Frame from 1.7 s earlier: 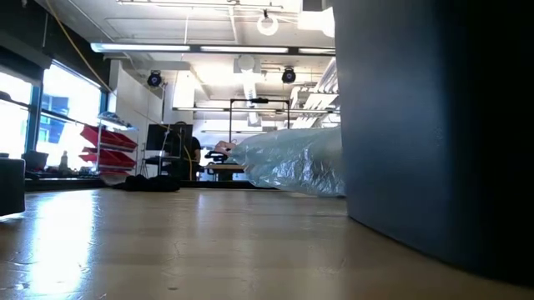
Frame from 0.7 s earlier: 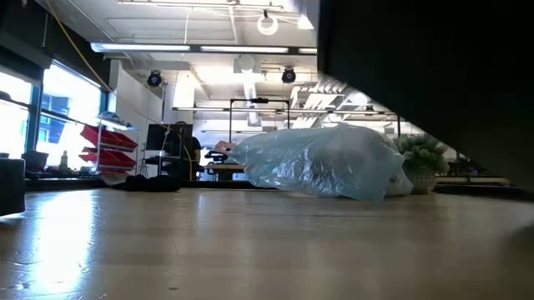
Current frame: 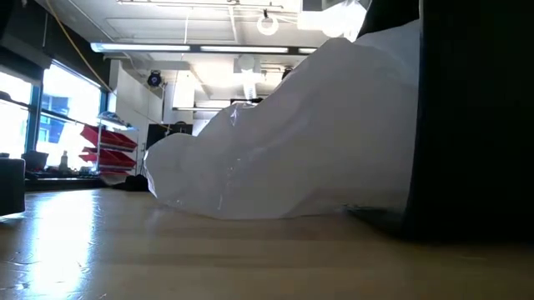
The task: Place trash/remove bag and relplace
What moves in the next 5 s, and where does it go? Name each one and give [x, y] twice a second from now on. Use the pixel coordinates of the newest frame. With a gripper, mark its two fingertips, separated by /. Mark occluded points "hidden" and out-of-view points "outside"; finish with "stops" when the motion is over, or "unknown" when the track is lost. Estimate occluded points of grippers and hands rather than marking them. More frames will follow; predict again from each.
black trash bin: [496, 117] [497, 117] [504, 117] [518, 121] [482, 107] [392, 81] [311, 73] [324, 74] [323, 84] [316, 94] [317, 96]
white plastic trash bag: [309, 140] [309, 140] [325, 140] [357, 139] [319, 122] [215, 88] [145, 52] [157, 39] [177, 21] hidden hidden
robot's left gripper: outside outside [366, 27]/outside [427, 36]/outside [466, 14]/[475, 3] outside outside outside outside outside outside
robot's right gripper: outside outside outside outside outside outside outside outside/[449, 11] [431, 96]/[430, 96] [476, 67]/[469, 68] outside

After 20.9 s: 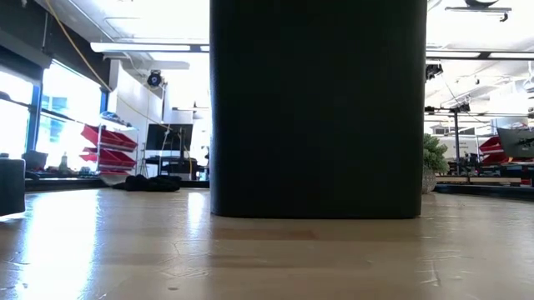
black trash bin: [318, 98] [318, 98] [318, 98] [318, 98] [318, 98] [318, 98] [318, 98] [318, 98] [318, 98] [327, 99] [329, 99]
white plastic trash bag: hidden hidden hidden hidden hidden hidden hidden hidden [198, 7] [189, 15] hidden
robot's left gripper: outside outside outside outside outside outside outside outside [217, 1]/[217, 1] [193, 43]/[193, 43] [182, 10]/[182, 10]
robot's right gripper: outside outside outside outside outside outside outside outside outside [461, 0]/[457, 13] outside

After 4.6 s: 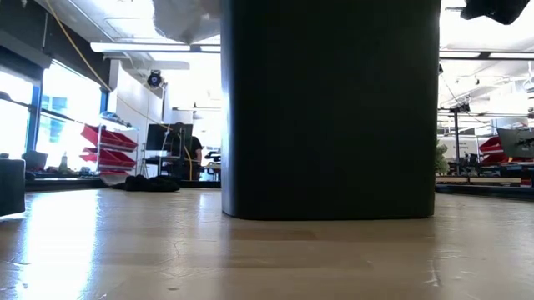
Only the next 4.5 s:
white plastic trash bag: [188, 17] hidden hidden hidden [203, 1] [193, 2] [183, 5] [182, 7] stops
robot's left gripper: [187, 43]/[187, 43] outside outside outside outside outside [199, 3]/[202, 2] [197, 10]/[201, 10] [198, 15]/[201, 15] [189, 17]/[192, 15]
robot's right gripper: outside/[466, 16] outside outside outside outside outside outside outside outside [374, 44]/[374, 44]

